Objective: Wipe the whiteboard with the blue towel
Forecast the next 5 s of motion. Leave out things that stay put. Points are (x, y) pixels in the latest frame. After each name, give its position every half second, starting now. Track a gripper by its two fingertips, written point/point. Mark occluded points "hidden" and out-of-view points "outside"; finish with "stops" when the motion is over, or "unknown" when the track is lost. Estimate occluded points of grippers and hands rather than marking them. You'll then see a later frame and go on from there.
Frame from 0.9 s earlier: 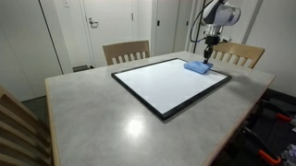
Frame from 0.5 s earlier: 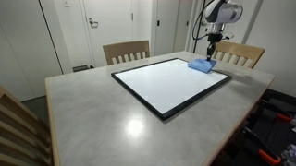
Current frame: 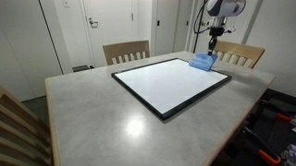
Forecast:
blue towel: (203, 62) (209, 53) (208, 48) (200, 52) (195, 56) (190, 58) (187, 60) (184, 62) (181, 64) (178, 65) (175, 67)
gripper: (210, 55)/(210, 55) (213, 45)/(213, 45) (213, 37)/(213, 37) (203, 45)/(203, 45) (198, 49)/(198, 49) (193, 52)/(192, 52) (189, 59)/(189, 59) (185, 60)/(185, 60) (180, 61)/(180, 61) (176, 64)/(176, 64) (173, 67)/(173, 67)

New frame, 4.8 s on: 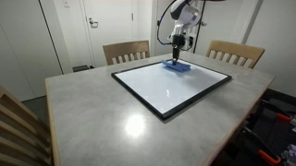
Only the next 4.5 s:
blue towel: (176, 66) (174, 67) (166, 69) (157, 72) (148, 74) (144, 76) (139, 76) (134, 77) stops
gripper: (174, 66)/(174, 66) (171, 68)/(171, 68) (163, 69)/(163, 69) (153, 72)/(153, 72) (144, 75)/(144, 75) (139, 77)/(139, 77) (136, 77)/(136, 77) (129, 77)/(129, 77) (128, 80)/(127, 79) (130, 72)/(127, 69)

